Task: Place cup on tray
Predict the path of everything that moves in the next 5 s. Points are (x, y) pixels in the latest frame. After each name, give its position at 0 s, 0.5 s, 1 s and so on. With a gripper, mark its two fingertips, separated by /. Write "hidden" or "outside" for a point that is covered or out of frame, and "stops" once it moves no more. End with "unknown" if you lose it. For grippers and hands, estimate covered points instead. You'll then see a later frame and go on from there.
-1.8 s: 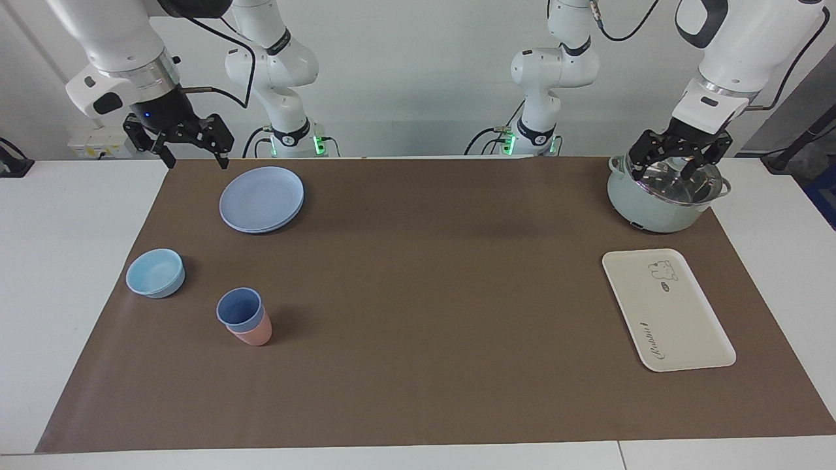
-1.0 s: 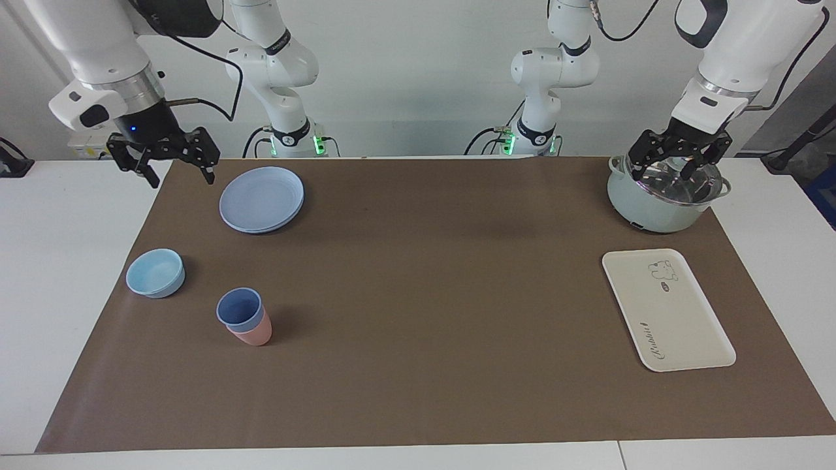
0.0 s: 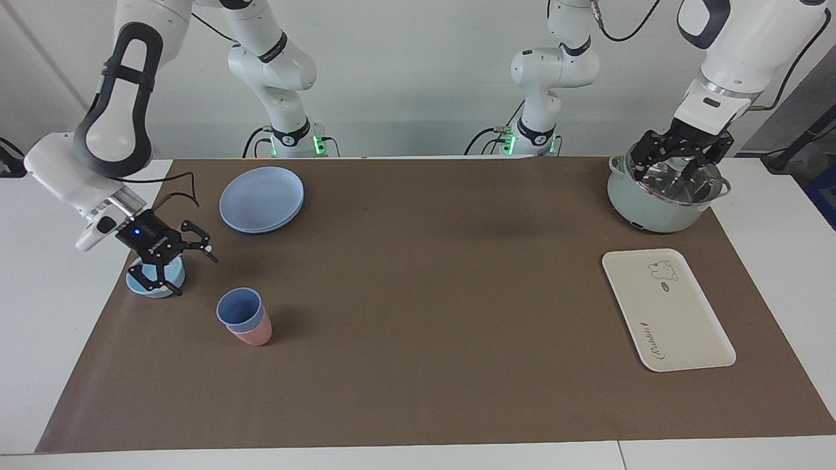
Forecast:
blue cup: (243, 315) (243, 315) (243, 315) (244, 314) (244, 315) (242, 307) (275, 271) (351, 234) (376, 215) stops
pink cup: (248, 322) (248, 322) (248, 322) (250, 322) (248, 324) (245, 316) (272, 277) (339, 237) (357, 217) stops
robot's left gripper: (640, 177)/(685, 176) (641, 179)/(680, 179) (642, 180)/(677, 179) (641, 180)/(677, 179) (655, 182)/(658, 182) (644, 180)/(672, 180) (643, 180)/(675, 180) (604, 186)/(629, 188) (511, 213)/(527, 214) (438, 218)/(454, 221) (405, 225)/(421, 228)
robot's right gripper: (183, 294)/(217, 264) (215, 323)/(244, 291) (229, 332)/(259, 300) (240, 336)/(270, 304) (239, 337)/(267, 309) (226, 339)/(256, 311) (258, 290)/(287, 261) (339, 256)/(365, 230) (357, 229)/(380, 205) stops

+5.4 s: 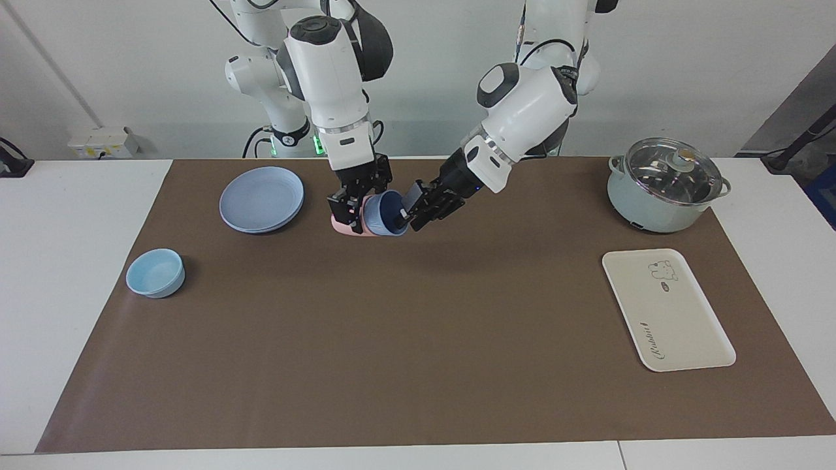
blue cup: (379, 214) (376, 218) (385, 221) (406, 221) (525, 262) (644, 271) (699, 285) (694, 311) stops
pink cup: (359, 215) (354, 217) (352, 217) (354, 217) (334, 236) (260, 290) (256, 330) (252, 327) stops
robot's left gripper: (398, 224)/(414, 227) (404, 228)/(406, 228) (405, 228)/(407, 228) (438, 228)/(440, 228) (556, 262)/(557, 261) (680, 271)/(682, 271) (731, 284)/(732, 284) (721, 312)/(723, 312) (720, 315)/(727, 314) (714, 300)/(735, 299) (683, 251)/(712, 251)
robot's right gripper: (359, 232)/(382, 208) (355, 234)/(379, 210) (354, 234)/(378, 211) (355, 234)/(379, 210) (325, 250)/(356, 225) (246, 311)/(281, 281) (243, 349)/(276, 321) (238, 342)/(267, 316) (240, 339)/(272, 310) (222, 321)/(259, 289) (204, 285)/(242, 252)

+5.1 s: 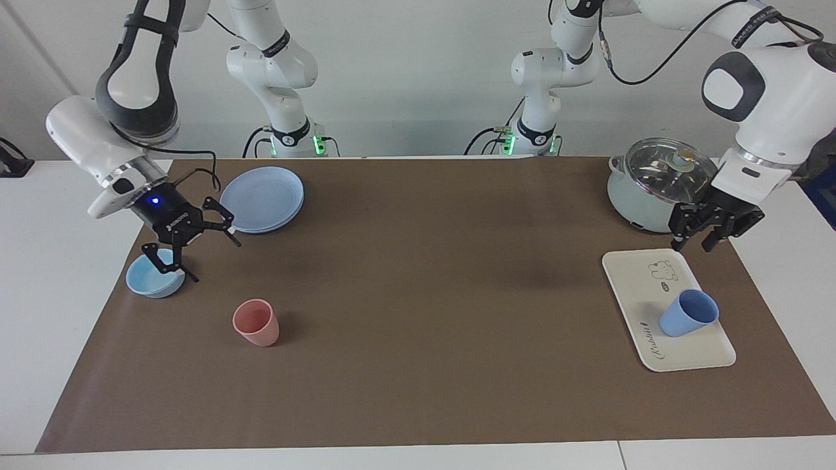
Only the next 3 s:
robot's left gripper: (677, 247)/(706, 248) (644, 191)/(675, 192) (638, 162)/(684, 165) (639, 162)/(686, 164) stops
robot's right gripper: (201, 281)/(240, 249) (182, 245)/(228, 220) (167, 214)/(219, 201) (162, 168)/(213, 167) (202, 155)/(251, 157) (174, 154)/(223, 157) (170, 151)/(219, 153)

